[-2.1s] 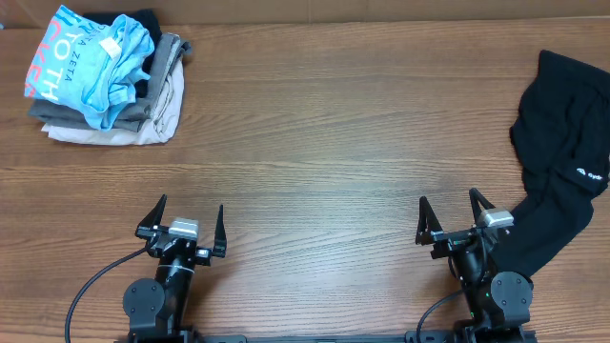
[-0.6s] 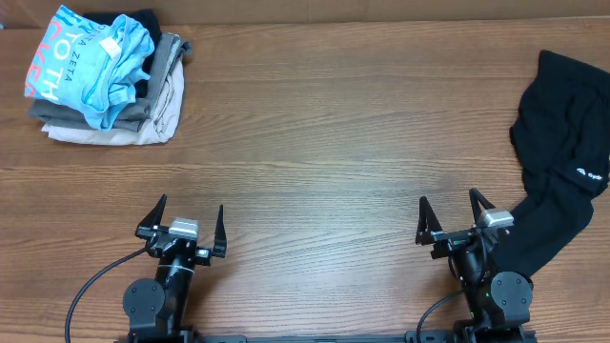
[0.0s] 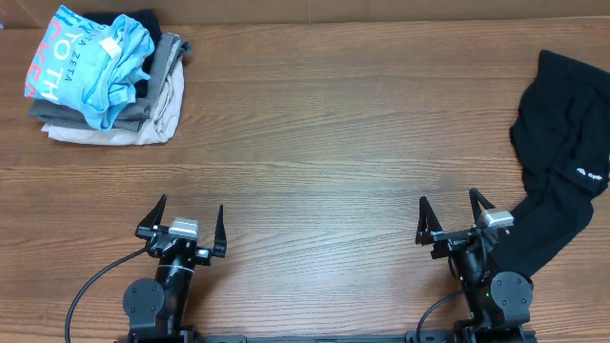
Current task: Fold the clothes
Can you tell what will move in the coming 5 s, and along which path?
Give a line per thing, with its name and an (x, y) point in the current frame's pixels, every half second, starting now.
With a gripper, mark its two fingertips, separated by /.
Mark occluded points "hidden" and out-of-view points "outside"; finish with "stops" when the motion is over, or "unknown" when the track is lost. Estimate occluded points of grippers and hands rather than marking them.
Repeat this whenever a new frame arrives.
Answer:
robot's left gripper: (167, 197)/(220, 206) (167, 197)/(220, 206) (167, 195)/(220, 204) (155, 189)/(212, 197) (154, 161)/(210, 170) (157, 137)/(211, 144) (164, 138)/(215, 144) (163, 136)/(214, 141) (166, 137)/(216, 142) (169, 140)/(218, 143) (171, 125)/(217, 130)
robot's right gripper: (423, 198)/(470, 191) (424, 196)/(472, 189) (432, 192)/(482, 182) (441, 190)/(496, 178) (445, 182)/(504, 168) (415, 126)/(465, 116) (421, 96)/(466, 100) (570, 118)/(591, 158) (595, 161)/(604, 195) (593, 174)/(596, 184) (586, 163)/(586, 163)

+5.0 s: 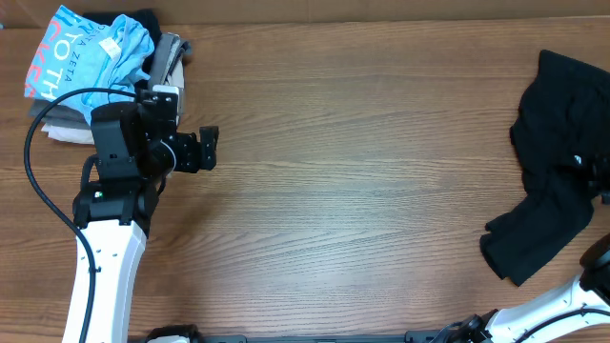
black shirt: (559, 166) (544, 162) (481, 152) (348, 157) (341, 173) (341, 173) (341, 173) (341, 173) (341, 173) (347, 166) (354, 157)
robot's left gripper: (170, 126)/(216, 130) (173, 118)/(216, 123) (141, 58)/(196, 67) (101, 66)/(164, 66) (126, 81)/(176, 81) (215, 166)/(256, 172) (260, 217)/(298, 229) (261, 236)/(296, 254) (269, 245)/(276, 248) (278, 227)/(279, 227) (287, 170)/(287, 170)
robot's right gripper: (587, 166)/(587, 166) (559, 89)/(559, 89) (397, 94)/(397, 94) (261, 176)/(266, 174) (281, 161)/(301, 157) (409, 116)/(437, 126) (427, 116)/(462, 127) (429, 114)/(465, 125) (429, 113)/(466, 123) (433, 114)/(466, 123) (434, 116)/(466, 125)

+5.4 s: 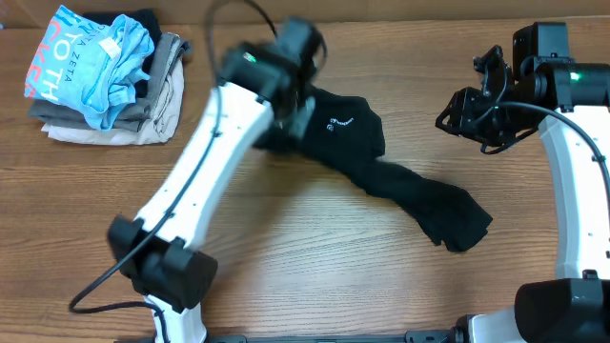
black shirt: (359, 150) (323, 122) (306, 114) (306, 114) (306, 114) (308, 111) (314, 102) (319, 93) (327, 94) (335, 95) (339, 98)
robot's left gripper: (283, 118)/(283, 118) (286, 13)/(286, 13) (287, 7)/(287, 7) (286, 14)/(286, 14) (285, 18)/(285, 18) (282, 28)/(283, 28) (268, 30)/(268, 30) (179, 28)/(180, 28) (147, 35)/(148, 35) outside (182, 23)/(182, 23)
robot's right gripper: (438, 126)/(457, 132) (429, 135)/(457, 143) (389, 151)/(416, 154) (358, 167)/(381, 165) (356, 170)/(374, 170) (350, 172)/(362, 171) (384, 164)/(384, 164) (494, 88)/(494, 88) (567, 109)/(567, 109) (578, 59)/(578, 59) (533, 82)/(534, 82)

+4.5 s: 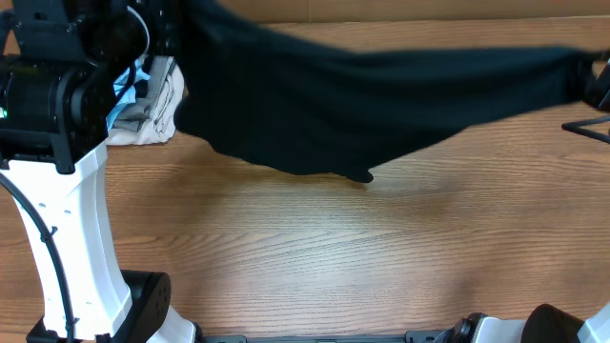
black shirt: (335, 95) (339, 98) (326, 135) (317, 155) (329, 163) (334, 167) (334, 167) (334, 167) (332, 164) (353, 111) (351, 97)
robot's left gripper: outside (182, 23)/(182, 23) (231, 79)/(232, 79) (239, 85)/(240, 85) (238, 83)/(238, 83) (238, 81)/(238, 81) (238, 79)/(239, 79) (239, 79)/(239, 79) (237, 75)/(237, 76) (202, 22)/(202, 22) outside
robot's right gripper: (578, 59)/(578, 59) (533, 82)/(534, 82) (492, 131)/(492, 131) (468, 206)/(473, 210) (464, 185)/(485, 200) (439, 189)/(459, 200) (443, 185)/(460, 199) (437, 181)/(454, 196) (447, 189)/(447, 189) (528, 114)/(529, 114) outside

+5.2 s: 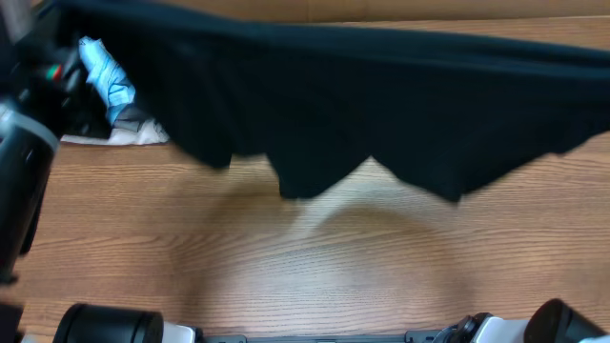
black shirt: (348, 95) (343, 175) (369, 158) (378, 144) (365, 159) (354, 195) (365, 169) (353, 139) (343, 123) (343, 139) (341, 147)
robot's left gripper: (55, 11)/(55, 11) (72, 57)/(73, 57) (178, 69)/(178, 69) (178, 44)/(178, 44) (90, 95)/(90, 95) (91, 107)/(91, 107) (173, 98)/(173, 98) (211, 21)/(212, 21) (235, 26)/(236, 26) (234, 60)/(235, 60) (232, 107)/(232, 107)
robot's right gripper: outside outside (580, 142)/(580, 143) outside outside outside (563, 128)/(563, 128) (507, 64)/(507, 64) (495, 56)/(495, 56) (483, 92)/(483, 92) (474, 123)/(474, 123)

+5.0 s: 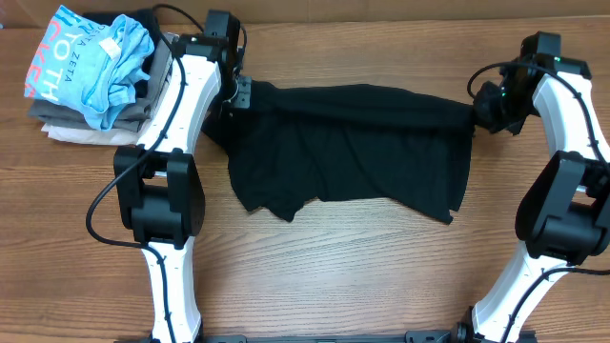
robot's left gripper: (232, 107)/(232, 107) (222, 124)/(236, 125) (186, 95)/(236, 99) (165, 63)/(224, 67) (187, 107)/(248, 112) (258, 184)/(300, 193) (273, 217)/(303, 228) (278, 208)/(291, 213) (265, 211)/(266, 211) (263, 198)/(279, 203) (261, 216)/(289, 225)
robot's right gripper: (474, 123)/(474, 123) (461, 133)/(476, 142) (484, 94)/(513, 111) (503, 104)/(552, 129) (512, 149)/(570, 175) (487, 141)/(536, 168) (484, 142)/(531, 168) (486, 139)/(531, 164) (486, 139)/(530, 164) (478, 153)/(520, 177) (476, 154)/(517, 177)

